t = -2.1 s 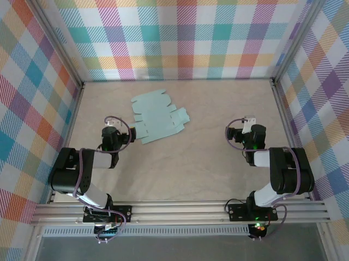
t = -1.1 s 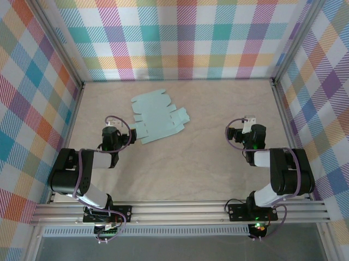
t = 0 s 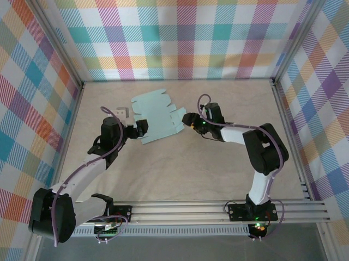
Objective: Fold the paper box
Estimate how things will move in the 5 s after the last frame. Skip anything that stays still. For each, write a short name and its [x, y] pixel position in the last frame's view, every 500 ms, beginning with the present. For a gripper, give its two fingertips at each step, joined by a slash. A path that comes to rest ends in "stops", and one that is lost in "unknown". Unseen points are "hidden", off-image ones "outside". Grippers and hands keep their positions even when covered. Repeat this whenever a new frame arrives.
light blue paper box: [158, 116] [158, 116] [156, 121] [161, 142] [162, 145] [163, 144] [164, 143] [165, 140] [169, 140] [173, 141] [178, 143]
robot's left gripper: [127, 121]/[145, 121] [126, 125]/[144, 124] [126, 127]/[144, 126] [137, 120]/[154, 120] [139, 130]/[153, 127] [142, 135]/[149, 132] [142, 135]/[149, 132] [136, 132]/[149, 128] [149, 138]/[158, 136] [157, 145]/[164, 143] [158, 143]/[165, 141]
robot's right gripper: [183, 120]/[190, 125] [179, 123]/[181, 125] [183, 121]/[183, 121] [187, 133]/[187, 133] [200, 127]/[209, 132] [192, 139]/[199, 147] [185, 143]/[188, 147] [187, 136]/[187, 136] [196, 135]/[196, 135] [193, 136]/[199, 137] [200, 140]/[203, 141]

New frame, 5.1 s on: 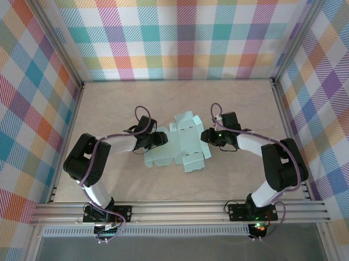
light blue paper box: [179, 143] [181, 141] [184, 138] [182, 138] [174, 142] [173, 142] [177, 150] [180, 155] stops
robot's left gripper: [158, 143]/[165, 141] [158, 143]/[166, 140] [155, 139]/[170, 135] [145, 133]/[160, 127] [143, 132]/[158, 126] [142, 132]/[157, 126] [149, 118]/[163, 121] [165, 112]/[171, 116] [172, 119]/[174, 120] [176, 122]/[179, 123] [180, 123]/[183, 124]
robot's right gripper: [201, 138]/[204, 139] [204, 136]/[204, 136] [210, 124]/[210, 124] [198, 124]/[198, 124] [190, 124]/[190, 124] [189, 124]/[189, 124] [191, 127]/[191, 127] [194, 131]/[194, 131] stops

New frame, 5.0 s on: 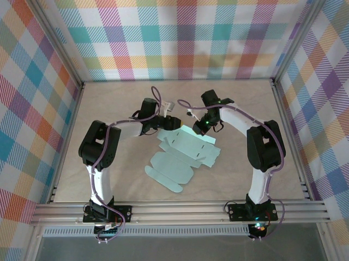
light blue paper box: [182, 155] [182, 153] [182, 153] [181, 151] [180, 149] stops
robot's left gripper: [180, 123]/[183, 124] [175, 125]/[182, 125] [173, 122]/[180, 122] [180, 127]/[185, 127] [187, 127]/[192, 125] [185, 126]/[190, 125] [167, 123]/[175, 124] [160, 137]/[169, 136] [166, 135]/[173, 133] [172, 138]/[178, 138] [176, 140]/[182, 140]

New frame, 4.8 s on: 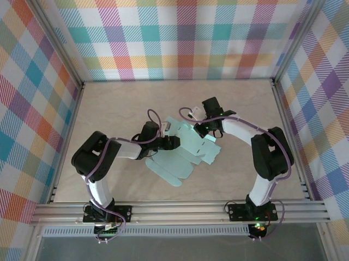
light blue paper box: [181, 150] [181, 148] [179, 149] [179, 149] [180, 148] [180, 146] [180, 145] [180, 143] [179, 141] [178, 141] [177, 145]
robot's left gripper: [174, 142]/[181, 142] [176, 139]/[182, 138] [172, 137]/[179, 137] [175, 141]/[182, 140] [171, 135]/[179, 136] [155, 129]/[164, 129] [154, 126]/[164, 127] [140, 120]/[149, 118] [136, 120]/[145, 117] [134, 120]/[144, 118] [129, 119]/[138, 116]
robot's right gripper: [196, 129]/[196, 129] [197, 129]/[197, 129] [196, 130]/[196, 130] [197, 129]/[197, 129] [196, 130]/[196, 130] [196, 128]/[196, 128] [195, 127]/[195, 127] [190, 122]/[190, 122] [188, 123]/[188, 123] [183, 124]/[183, 124] [180, 129]/[180, 129]

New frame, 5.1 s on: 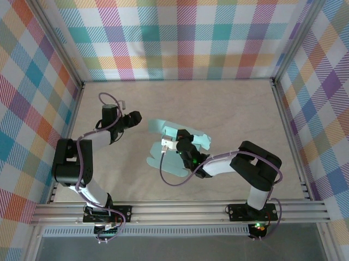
robot's left gripper: [130, 119]/[139, 115] [136, 118]/[144, 115] [142, 124]/[149, 121] [148, 127]/[153, 125] [150, 132]/[155, 131] [153, 133]/[158, 133] [157, 137]/[162, 139] [158, 136]/[163, 137] [160, 136]/[164, 137] [162, 135]/[165, 136] [165, 132]/[169, 133]

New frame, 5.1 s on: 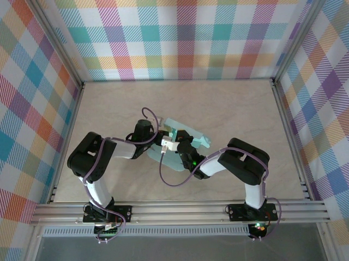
light blue paper box: [178, 144] [178, 144] [179, 144] [181, 146] [185, 151] [191, 155] [195, 156] [197, 156] [199, 154] stops
robot's left gripper: [165, 132]/[169, 133] [168, 133]/[171, 133] [162, 132]/[168, 135] [148, 128]/[157, 132] [150, 130]/[157, 132] [163, 135]/[169, 138] [175, 139]/[178, 142] [175, 139]/[179, 142] [175, 141]/[180, 146] [173, 143]/[178, 149] [171, 145]/[176, 150]
robot's right gripper: [179, 131]/[179, 131] [178, 131]/[178, 131] [181, 130]/[181, 130] [182, 131]/[182, 131] [186, 134]/[186, 134] [191, 138]/[191, 138] [195, 139]/[195, 139] stops

